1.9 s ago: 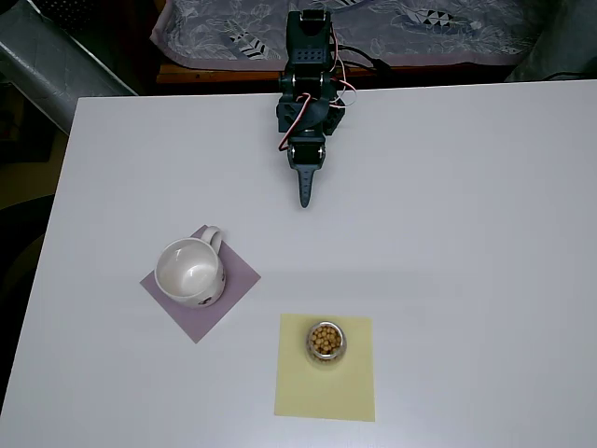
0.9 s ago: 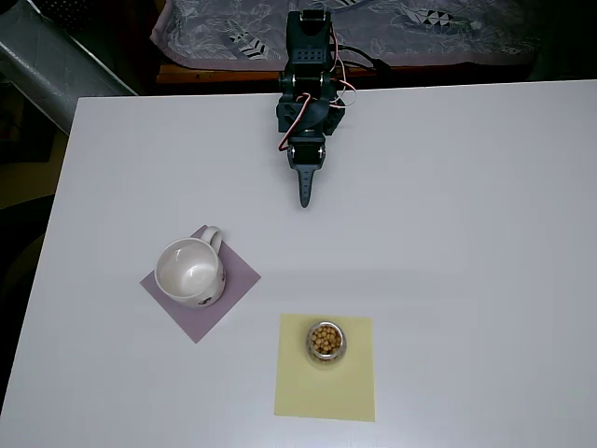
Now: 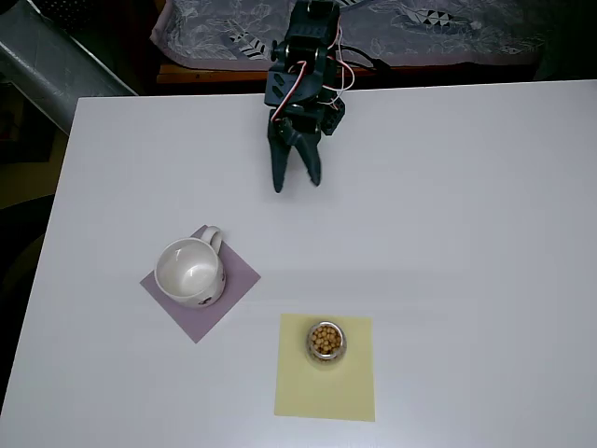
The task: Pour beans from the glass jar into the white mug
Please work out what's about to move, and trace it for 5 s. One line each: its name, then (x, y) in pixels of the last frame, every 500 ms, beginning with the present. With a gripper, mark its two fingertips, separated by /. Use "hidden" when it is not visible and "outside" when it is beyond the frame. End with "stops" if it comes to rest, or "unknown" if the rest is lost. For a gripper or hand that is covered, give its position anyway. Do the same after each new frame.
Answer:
glass jar of beans: (326, 342) (326, 342) (326, 342) (322, 339) (317, 337) (312, 334) (276, 298) (250, 271) (242, 272) (237, 279) (233, 281)
gripper: (279, 191)/(311, 202) (276, 250)/(349, 263) (285, 312)/(357, 318) (295, 342)/(367, 345) (302, 362)/(346, 363) (300, 352)/(337, 354) (273, 318)/(305, 322) (246, 289)/(267, 294) (249, 286)/(258, 291) (243, 298)/(245, 305) (243, 298)/(235, 305)

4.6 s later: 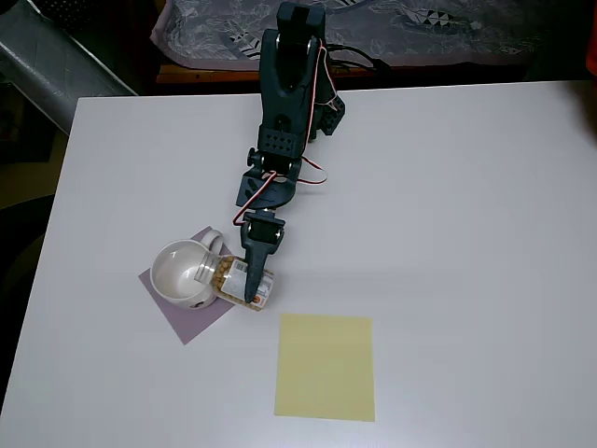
glass jar of beans: (236, 280) (233, 281) (230, 282) (227, 283) (226, 283) (226, 284) (228, 285) (260, 282) (292, 279) (309, 316) (324, 346)
gripper: (243, 298)/(244, 305) (243, 299)/(233, 306) (242, 301)/(225, 307) (242, 301)/(221, 308) (242, 302)/(220, 309) (243, 302)/(221, 309) (240, 300)/(235, 313) (237, 291)/(260, 304) (280, 295)/(315, 300) (294, 350)/(332, 352) (312, 368)/(349, 367)

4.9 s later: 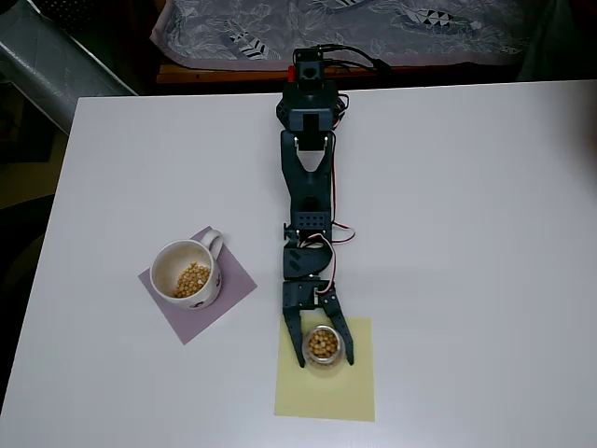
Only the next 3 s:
gripper: (306, 367)/(344, 367) (305, 357)/(378, 357) (260, 276)/(324, 273) (273, 217)/(279, 225) (293, 214)/(292, 222) (297, 211)/(297, 211) (299, 211)/(299, 211)

